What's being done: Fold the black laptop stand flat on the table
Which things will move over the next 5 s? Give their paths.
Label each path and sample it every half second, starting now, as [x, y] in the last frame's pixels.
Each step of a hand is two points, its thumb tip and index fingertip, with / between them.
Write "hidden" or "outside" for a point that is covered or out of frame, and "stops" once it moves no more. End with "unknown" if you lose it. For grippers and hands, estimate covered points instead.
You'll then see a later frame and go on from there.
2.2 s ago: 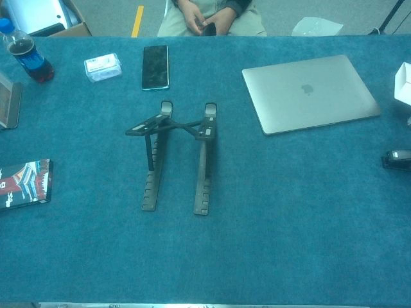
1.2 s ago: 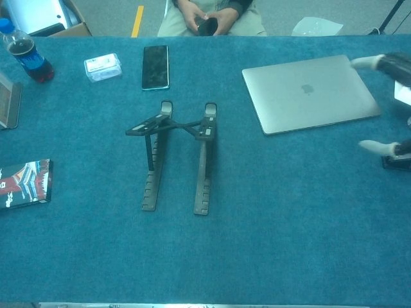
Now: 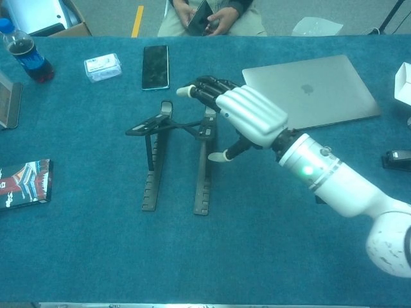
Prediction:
black laptop stand: [177, 153] [176, 152] [178, 137] [184, 118] [190, 105] [192, 100] [199, 98] [211, 94] [217, 91] stops
dark smartphone: [200, 18] [198, 24] [202, 24] hidden [204, 25] [204, 25] [202, 25] [199, 25] [203, 27] [206, 28] [207, 28]
left robot hand: outside outside outside outside outside outside [17, 159]/[38, 118] [14, 162]/[34, 122] [10, 162]/[30, 122] [7, 163]/[27, 122] [5, 162]/[23, 122]
right robot hand: [209, 157]/[178, 92] [195, 132]/[162, 65] [198, 101]/[170, 33] [210, 84]/[188, 18] [218, 73]/[199, 11] [221, 72]/[203, 12] [228, 70]/[212, 10] [241, 65]/[226, 4] [249, 60]/[234, 0] [251, 57]/[236, 0] [232, 60]/[215, 0]
human hand on the left: [195, 12]/[189, 28] [192, 14]/[191, 31] [202, 11]/[194, 24] [199, 14]/[192, 26] [199, 18]/[194, 30] [201, 20]/[194, 31] [197, 18]/[190, 27] [199, 17]/[192, 27] [201, 18]/[193, 30] [206, 20]/[194, 29] [206, 18]/[193, 29]
human hand on the right: [209, 19]/[210, 35] [204, 24]/[213, 34] [211, 22]/[218, 33] [215, 21]/[220, 33] [214, 22]/[218, 33] [216, 23]/[219, 34] [222, 25]/[222, 33] [227, 30]/[219, 33] stops

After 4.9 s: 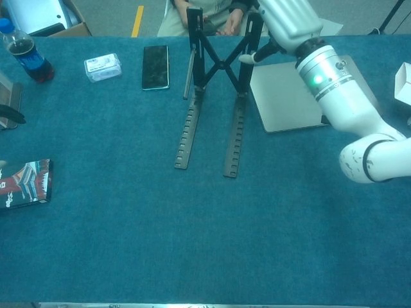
dark smartphone: [207, 28] [208, 27] [208, 27] [211, 24] [211, 23] [206, 25] [207, 24] [209, 20] [212, 10] [208, 17] [206, 20]
left robot hand: [5, 162]/[24, 122] [5, 162]/[24, 122] [4, 162]/[23, 122] [2, 162]/[17, 121] [0, 162]/[12, 119] [0, 163]/[12, 119] [0, 163]/[13, 120] [1, 162]/[18, 120] [0, 163]/[14, 121] stops
right robot hand: [240, 58]/[224, 0] [217, 79]/[192, 5] [202, 113]/[171, 41] [188, 126]/[162, 65] [185, 122]/[165, 66] [190, 111]/[170, 48] [194, 89]/[170, 14] [220, 59]/[200, 0] [203, 64]/[181, 0] [194, 74]/[172, 0] [194, 65]/[175, 0]
human hand on the left: [206, 18]/[193, 29] [205, 18]/[193, 29] [205, 18]/[193, 29] [202, 14]/[192, 28] [198, 11]/[191, 27] [197, 13]/[191, 27] [198, 13]/[191, 27] [197, 12]/[191, 27] [193, 10]/[188, 26] [187, 13]/[184, 26] [193, 13]/[189, 28]

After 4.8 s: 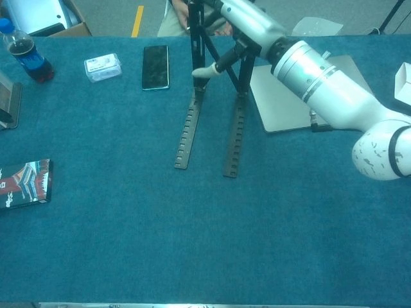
black laptop stand: [219, 87] [219, 87] [219, 88] [217, 98] [213, 117] [211, 126] [211, 126] [211, 126] [211, 126] [209, 125] [203, 124]
dark smartphone: [206, 20] [206, 20] [205, 14] [199, 5] [197, 5] [200, 11] [206, 17] [210, 20] [209, 17] stops
left robot hand: [0, 163]/[12, 121] [0, 163]/[9, 121] [0, 163]/[6, 121] [0, 163]/[8, 122] [0, 163]/[6, 122] [0, 163]/[9, 123] [0, 165]/[16, 125] [0, 166]/[16, 127] [9, 167]/[30, 130] [60, 171]/[87, 139] [88, 168]/[111, 134]
right robot hand: [193, 73]/[172, 0] [194, 52]/[179, 0] [182, 59]/[165, 0] [175, 82]/[157, 9] [162, 106]/[135, 21] [186, 121]/[150, 43] [226, 133]/[183, 72] [255, 139]/[207, 95] [252, 139]/[204, 103] [240, 137]/[187, 107] [231, 139]/[177, 109]
human hand on the left: [192, 13]/[187, 28] [195, 13]/[192, 27] [196, 8]/[193, 19] [198, 7]/[192, 13] [194, 9]/[189, 16] [198, 9]/[192, 21] [203, 8]/[198, 24] [202, 13]/[202, 28] [202, 10]/[202, 26] [202, 11]/[204, 26] [201, 10]/[201, 24]
human hand on the right: [225, 30]/[215, 33] [226, 28]/[216, 33] [227, 27]/[217, 32] [228, 27]/[219, 32] [228, 29]/[218, 32] [224, 29]/[214, 32] [218, 28]/[218, 33] [216, 30]/[225, 34] [215, 28]/[216, 34] [217, 31]/[225, 34] [213, 28]/[216, 34]

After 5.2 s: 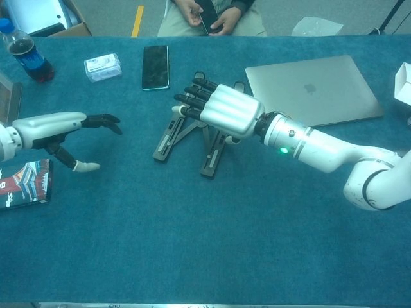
left robot hand: [99, 166]/[121, 133] [121, 164]/[143, 131] [140, 163]/[161, 130] [148, 164]/[169, 134] [147, 161]/[166, 133] [151, 161]/[167, 134] [153, 164]/[171, 135] [155, 167]/[173, 134] [156, 170]/[175, 136] [158, 174]/[177, 141] [156, 176]/[175, 142]
right robot hand: [227, 140]/[173, 110] [237, 135]/[186, 100] [244, 131]/[195, 96] [244, 132]/[195, 97] [241, 133]/[192, 97] [236, 132]/[188, 95] [235, 133]/[188, 97] [233, 132]/[184, 96] [231, 131]/[182, 96] [222, 131]/[172, 96] [213, 131]/[163, 96]

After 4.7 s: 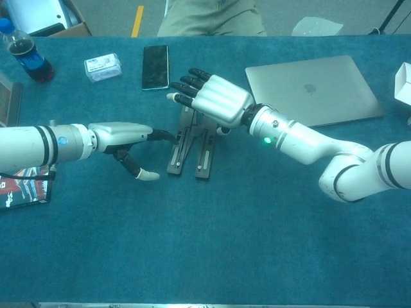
black laptop stand: [196, 128] [192, 128] [188, 128] stops
left robot hand: [159, 176]/[177, 143] [155, 176]/[174, 141] [140, 165]/[160, 126] [108, 141]/[126, 96] [86, 130]/[100, 82] [80, 127]/[94, 80] [79, 129]/[94, 82] [80, 130]/[95, 83] [73, 128]/[89, 76] [36, 122]/[50, 62] outside
right robot hand: [218, 132]/[168, 96] [210, 131]/[160, 95] [204, 133]/[155, 94] [204, 140]/[152, 101] [208, 146]/[153, 117] [207, 153]/[152, 128] [202, 156]/[150, 130] [197, 156]/[148, 129] [205, 141]/[158, 105] [281, 111]/[258, 52] outside

